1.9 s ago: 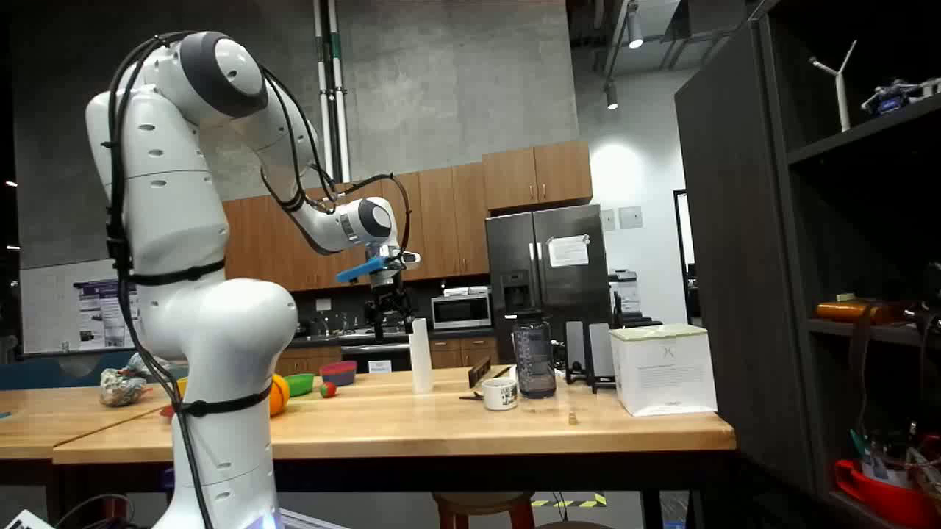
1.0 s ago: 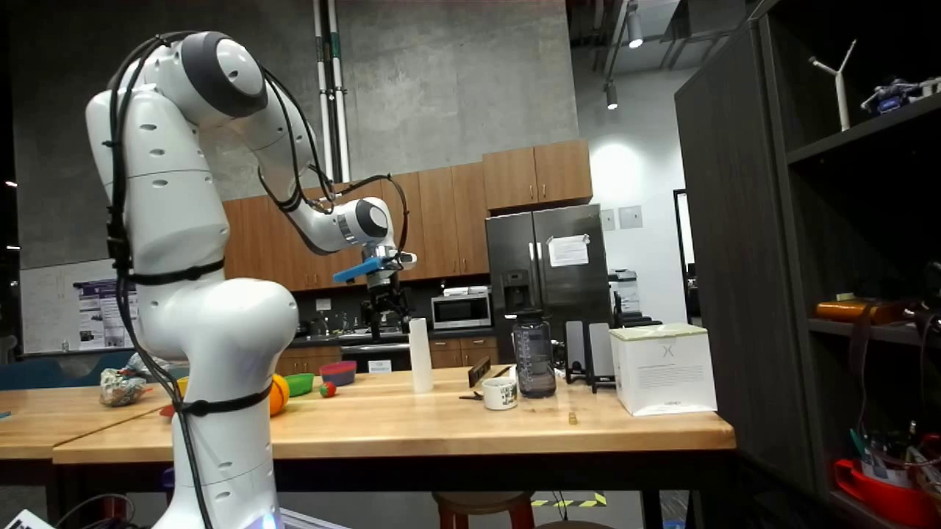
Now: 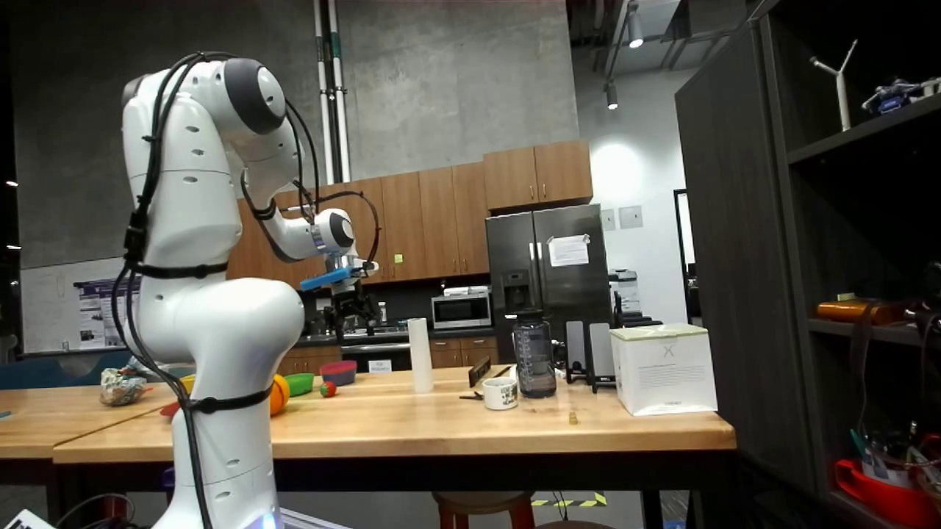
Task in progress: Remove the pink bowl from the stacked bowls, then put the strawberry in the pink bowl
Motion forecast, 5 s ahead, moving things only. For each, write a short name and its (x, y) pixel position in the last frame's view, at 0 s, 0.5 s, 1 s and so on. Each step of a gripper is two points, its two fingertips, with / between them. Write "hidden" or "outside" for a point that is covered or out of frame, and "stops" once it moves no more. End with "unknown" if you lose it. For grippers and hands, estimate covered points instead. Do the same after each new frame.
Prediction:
gripper: (371, 338)/(343, 345) (355, 345)/(331, 349) (342, 353)/(323, 354) (341, 358)/(329, 356) (349, 361)/(343, 357) (349, 365)/(344, 361) (345, 370)/(342, 368) (343, 369)/(343, 368) (342, 366)/(341, 366) stops

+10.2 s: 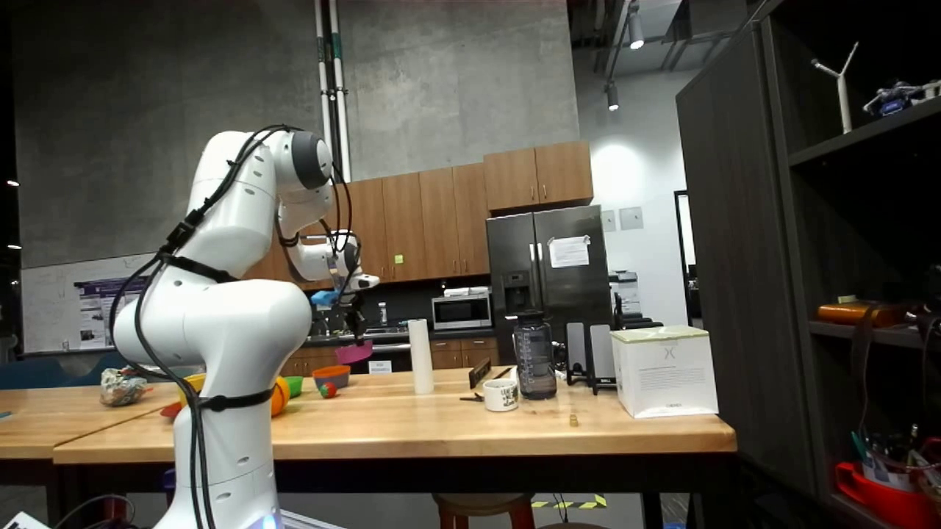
pink bowl: (354, 353) (356, 364) (354, 379) (367, 383) (391, 386) (404, 386) (408, 396) stops
gripper: (361, 345)/(360, 345) (364, 357)/(363, 356) (364, 373)/(363, 373) (375, 379)/(374, 378) (398, 383)/(397, 382) (412, 383)/(412, 382) (416, 388)/(415, 388) (417, 390)/(412, 383) (412, 375)/(399, 366) (393, 363)/(376, 356) (377, 362)/(356, 359)

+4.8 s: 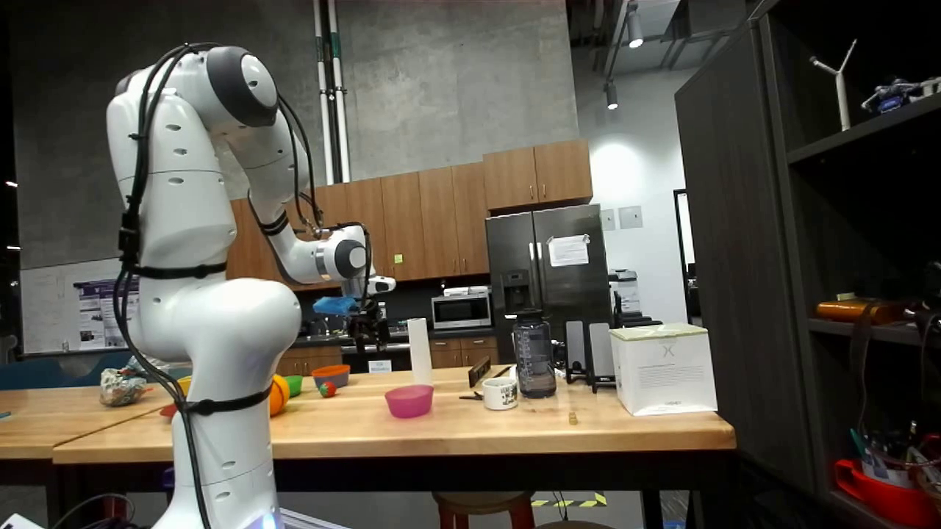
red toy strawberry: (328, 389) (328, 389) (328, 389) (328, 389) (328, 389) (331, 389) (342, 386) (364, 378) (382, 374) (393, 373) (397, 380)
gripper: (383, 360)/(363, 356) (368, 368)/(344, 366) (349, 375)/(324, 374) (342, 380)/(317, 379) (339, 386)/(316, 385) (335, 391)/(322, 391) (346, 387)/(333, 387) (370, 380)/(358, 380) (391, 375)/(379, 375) (400, 375)/(389, 375) (402, 383)/(391, 382)

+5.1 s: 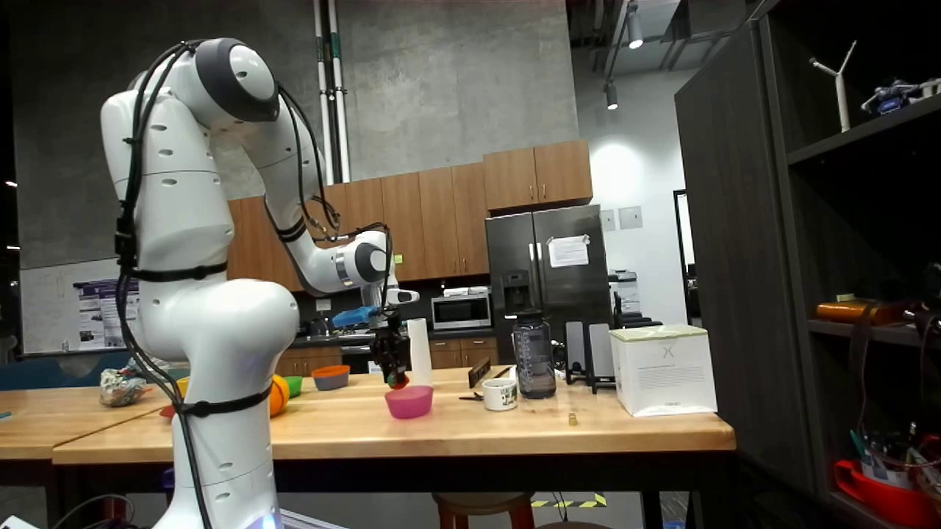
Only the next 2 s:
red toy strawberry: (397, 381) (402, 382) (403, 401) stops
gripper: (402, 384)/(391, 383) (408, 385)/(396, 385) (408, 380)/(388, 381) (398, 372)/(375, 373) (383, 366)/(358, 366)

